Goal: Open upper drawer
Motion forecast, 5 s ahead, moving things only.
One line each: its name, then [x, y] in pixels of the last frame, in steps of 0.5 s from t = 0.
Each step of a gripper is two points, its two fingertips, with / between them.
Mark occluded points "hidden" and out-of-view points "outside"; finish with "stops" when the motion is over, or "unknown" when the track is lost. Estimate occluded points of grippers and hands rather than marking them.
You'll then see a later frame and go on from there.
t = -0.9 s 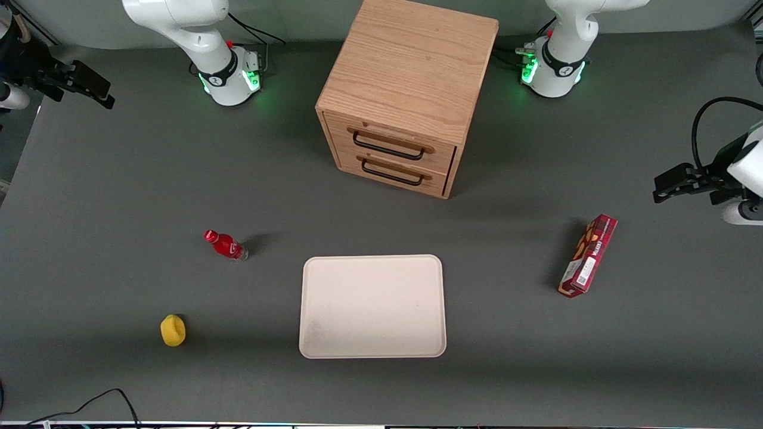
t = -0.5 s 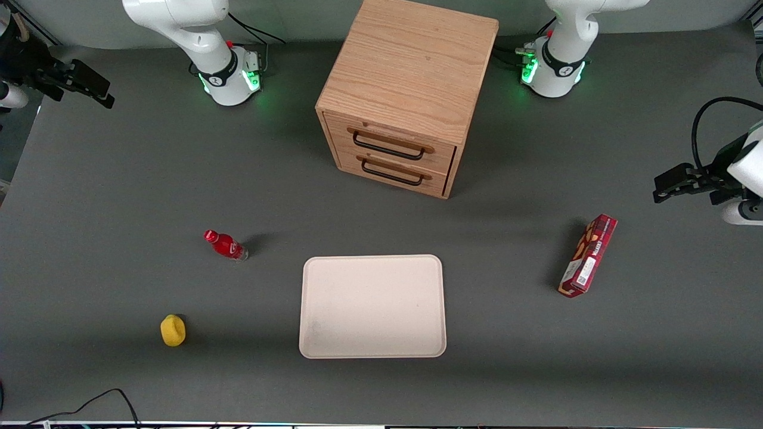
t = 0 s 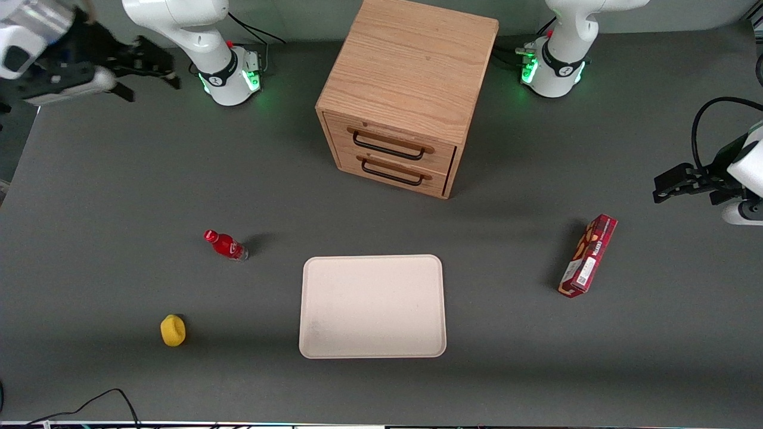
upper wooden drawer with black handle: [404, 94] [404, 94] [404, 94] [404, 94] [404, 94] [404, 94] [403, 96] [397, 116] [392, 131] [386, 147] [381, 164]
gripper: [135, 97]/[177, 86] [244, 114]/[271, 77] [330, 156]/[349, 119] [364, 174]/[381, 139] [376, 175]/[393, 142] [377, 178]/[393, 145] [378, 183]/[394, 151] [369, 206]/[387, 174] [358, 220]/[378, 190] [348, 235]/[369, 205] [338, 253]/[360, 224]

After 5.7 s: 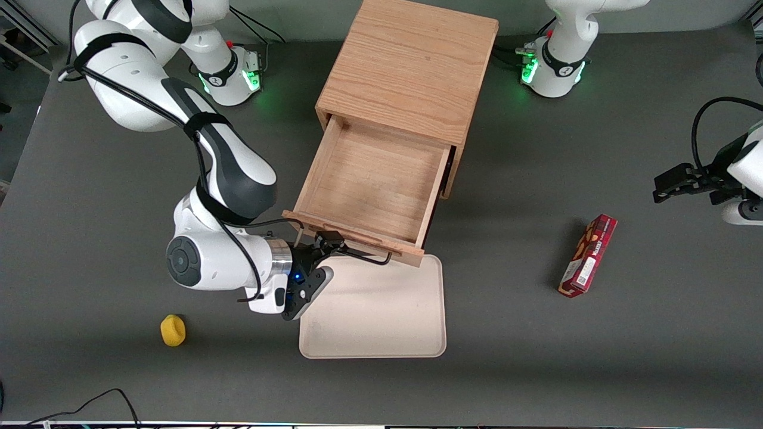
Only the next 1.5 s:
gripper: [323, 276]/[346, 248] [318, 282]/[341, 253] [267, 232]/[300, 199] [164, 149]/[213, 134]

